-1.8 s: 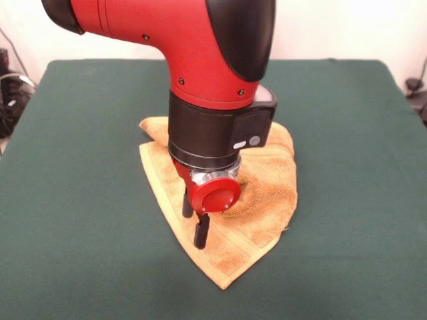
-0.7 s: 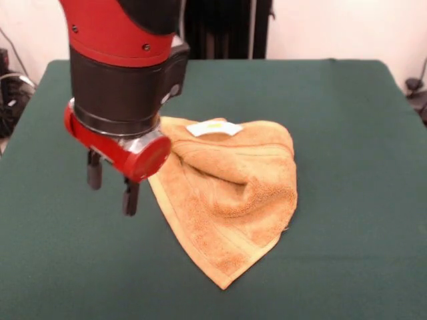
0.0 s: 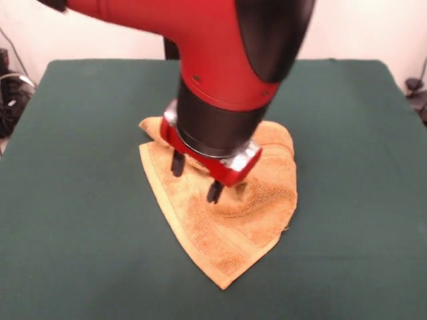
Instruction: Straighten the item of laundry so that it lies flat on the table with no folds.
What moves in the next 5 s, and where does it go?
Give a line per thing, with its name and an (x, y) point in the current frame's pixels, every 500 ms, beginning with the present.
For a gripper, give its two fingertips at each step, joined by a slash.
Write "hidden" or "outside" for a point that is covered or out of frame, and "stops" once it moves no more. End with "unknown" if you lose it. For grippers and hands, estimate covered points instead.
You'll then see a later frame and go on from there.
gripper: (206, 199)/(181, 178) (232, 162)/(210, 143) (243, 138)/(220, 119) (260, 111)/(236, 93) (243, 131)/(220, 114) (265, 132)/(246, 113) (297, 132)/(283, 112) (267, 167)/(252, 148) (261, 166)/(246, 147) (277, 165)/(264, 147) (302, 153)/(288, 135)

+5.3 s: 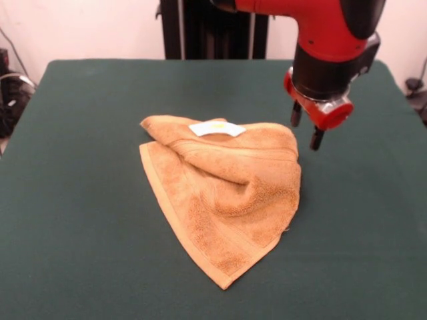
gripper: (307, 145)/(293, 127) (302, 145)/(289, 127) (298, 153)/(285, 135) (279, 159)/(266, 141) (262, 156)/(251, 138) (265, 155)/(254, 138) (279, 149)/(272, 139) (278, 143)/(278, 143) (294, 143)/(289, 136) (297, 149)/(286, 133) (292, 160)/(281, 144)

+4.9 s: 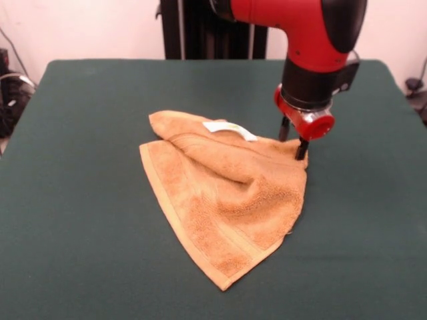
orange towel: (227, 191) (226, 191) (227, 191) (229, 190) (248, 184) (259, 181) (260, 181) (266, 180) (272, 177) (275, 175) (279, 173)
gripper: (292, 159)/(281, 143) (291, 160)/(284, 150) (289, 159)/(289, 159) (295, 156)/(295, 156) (322, 150)/(322, 150) (341, 142)/(341, 142) (337, 144)/(337, 144) (348, 144)/(348, 144) (362, 140)/(362, 140) (362, 138)/(362, 138) (369, 137)/(369, 137)

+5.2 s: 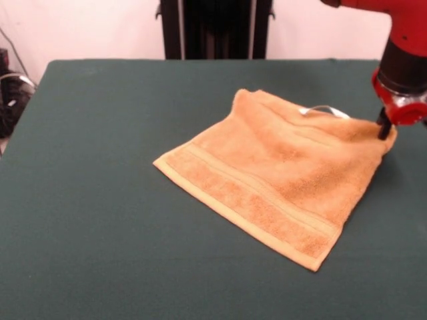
gripper: (378, 136)/(378, 136) (388, 137)/(387, 134) (391, 144)/(384, 127) (392, 141)/(385, 123) (324, 159)/(319, 140) (222, 189)/(219, 167) (205, 186)/(199, 162) (202, 166)/(178, 144) (209, 164)/(177, 145) (211, 168)/(179, 149) (226, 173)/(193, 155)

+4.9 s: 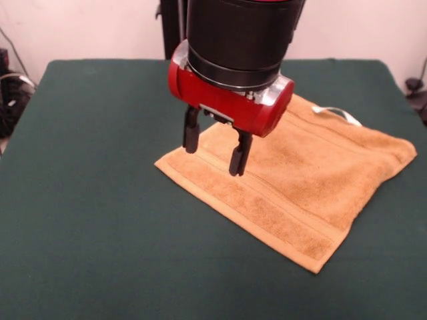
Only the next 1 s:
gripper: (227, 172)/(194, 154) (200, 176)/(166, 155) (169, 157)/(132, 136)

